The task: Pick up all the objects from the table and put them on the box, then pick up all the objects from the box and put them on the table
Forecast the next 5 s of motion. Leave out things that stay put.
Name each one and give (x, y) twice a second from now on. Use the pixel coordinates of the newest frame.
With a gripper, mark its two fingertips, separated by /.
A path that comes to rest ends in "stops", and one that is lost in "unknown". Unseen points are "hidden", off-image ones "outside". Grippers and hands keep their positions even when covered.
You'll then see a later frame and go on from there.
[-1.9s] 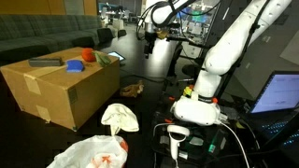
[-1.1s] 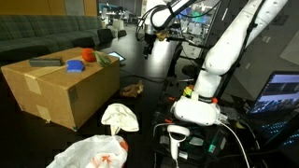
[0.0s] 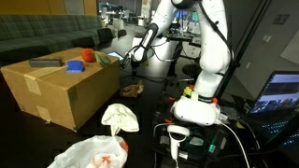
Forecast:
gripper: (133, 73)/(133, 79) (136, 77)/(137, 81) (136, 79)/(138, 83) (136, 84)/(138, 88) (138, 83)/(140, 87) (143, 77)/(144, 80) (140, 78)/(141, 80) (140, 83)/(141, 84) (140, 86)/(141, 88) (140, 90)/(139, 93) (140, 91)/(139, 92)

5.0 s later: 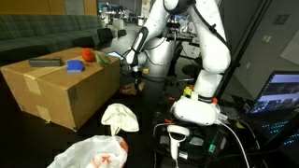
brown plush animal: (133, 88) (138, 81) (140, 69) (136, 56) (128, 43) (115, 35) (100, 33) (85, 35) (78, 39) (73, 44) (77, 45)
gripper: (140, 91)/(139, 92) (144, 84)/(144, 85) (145, 72)/(145, 73) (142, 60)/(142, 60) (133, 47)/(133, 47) (118, 38)/(118, 38) (106, 37)/(106, 37) (91, 39)/(91, 39) (82, 43)/(81, 44) (79, 41)/(77, 43) (87, 35)/(84, 41)

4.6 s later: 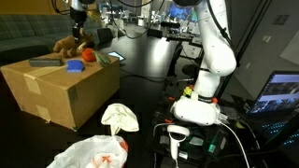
brown plush animal: (72, 45) (78, 46) (84, 46) (87, 47) (89, 49) (91, 50) stops
gripper: (80, 40)/(78, 43) (90, 34)/(86, 40) (98, 31)/(94, 36) (105, 35)/(101, 40) (107, 51)/(103, 57) (104, 52)/(98, 57) (102, 44)/(95, 49) (95, 45)/(89, 49) (90, 48)/(84, 54) (93, 50)/(87, 56) (93, 53)/(91, 56)

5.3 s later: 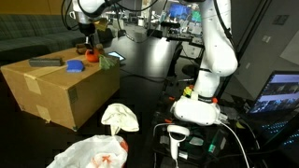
orange plush carrot with green leaves: (100, 58) (105, 51) (123, 58) (134, 72) (135, 87) (137, 94) stops
gripper: (93, 53)/(92, 54) (98, 45)/(98, 46) (119, 52)/(119, 53) (130, 66)/(130, 67) (131, 81)/(131, 81) (134, 88)/(133, 89) (136, 87)/(132, 90) (140, 83)/(134, 88) (141, 72)/(135, 77) (133, 59)/(126, 64) (120, 44)/(112, 50)

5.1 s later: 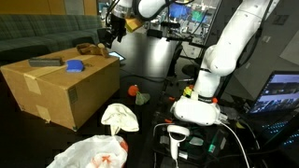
gripper: (118, 41)/(109, 48) (95, 33)/(85, 40) (76, 38)/(66, 46) (66, 45)/(57, 55) (62, 49)/(53, 59) (63, 49)/(55, 59) (61, 48)/(56, 58) (58, 50)/(58, 59) (54, 51)/(56, 60) (54, 54)/(56, 62) (55, 55)/(57, 62)

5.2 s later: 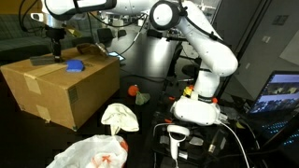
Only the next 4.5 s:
dark gray eraser block: (47, 61) (47, 61) (45, 59) (47, 55) (57, 44) (80, 45) (99, 54) (115, 65) (128, 77) (133, 90)
gripper: (56, 55)/(58, 62) (58, 59)/(60, 64) (57, 58)/(58, 62) (58, 54)/(59, 58) (68, 41)/(69, 45) (90, 43)/(91, 46) (109, 52)/(108, 55) (123, 65)/(121, 67) (139, 85)/(136, 87) (140, 94)/(139, 96)

